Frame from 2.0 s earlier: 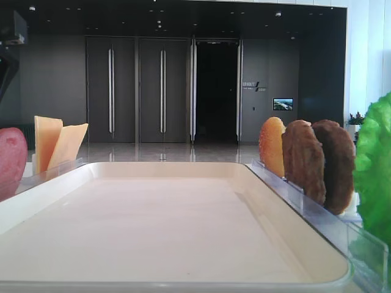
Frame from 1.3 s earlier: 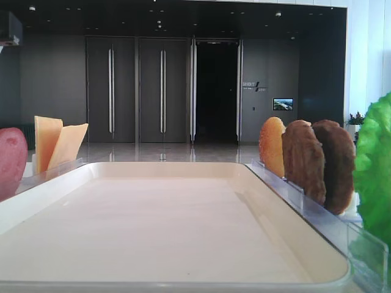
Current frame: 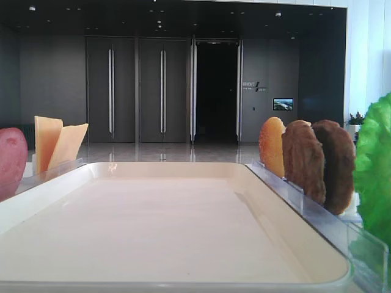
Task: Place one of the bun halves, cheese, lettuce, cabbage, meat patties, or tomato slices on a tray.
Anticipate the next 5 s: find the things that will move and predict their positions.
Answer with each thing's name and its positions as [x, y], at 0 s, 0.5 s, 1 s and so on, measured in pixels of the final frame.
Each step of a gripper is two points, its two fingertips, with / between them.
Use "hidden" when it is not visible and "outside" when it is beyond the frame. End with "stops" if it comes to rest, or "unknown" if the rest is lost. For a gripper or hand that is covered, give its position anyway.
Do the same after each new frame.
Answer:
bun half with pale cut face: hidden [4, 48] [44, 73] [78, 97] [127, 148] [133, 160] [139, 173] [143, 182] [146, 188] [160, 190] [157, 198]
robot's left gripper: outside outside [31, 36]/[45, 24] [71, 63]/[80, 49] [112, 122]/[120, 109] [137, 132]/[144, 119] [139, 141]/[147, 128] [131, 152]/[140, 140] [135, 154]/[143, 142] [149, 160]/[156, 148] [141, 173]/[149, 161]

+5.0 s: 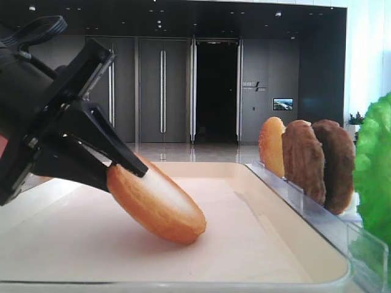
bun half with pale cut face: [156, 199] [150, 207] [144, 214] [141, 220] [139, 222] [139, 224] [138, 225] [139, 225] [141, 223] [145, 219] [144, 201]
robot's left gripper: [141, 173]/[149, 161] [129, 189]/[144, 169] [116, 205]/[143, 171] [109, 213]/[143, 171] [105, 217]/[140, 176] [102, 220]/[138, 179] [97, 225]/[134, 183] [95, 226]/[132, 184] [94, 219]/[130, 176] [94, 215]/[118, 187] [97, 176]/[111, 162]

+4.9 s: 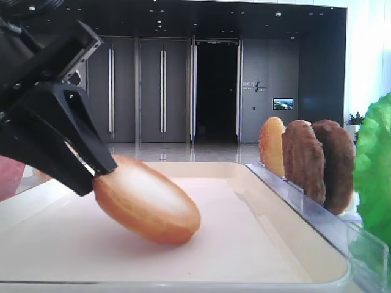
bun half with pale cut face: [147, 199] [138, 206] [127, 212] [119, 225] [117, 240] stops
robot's left gripper: [104, 171]/[117, 157] [91, 179]/[105, 164] [86, 183]/[102, 168] [49, 207]/[80, 182] [49, 204]/[77, 180] [68, 112]/[77, 103] [1, 67]/[2, 67] outside outside stops

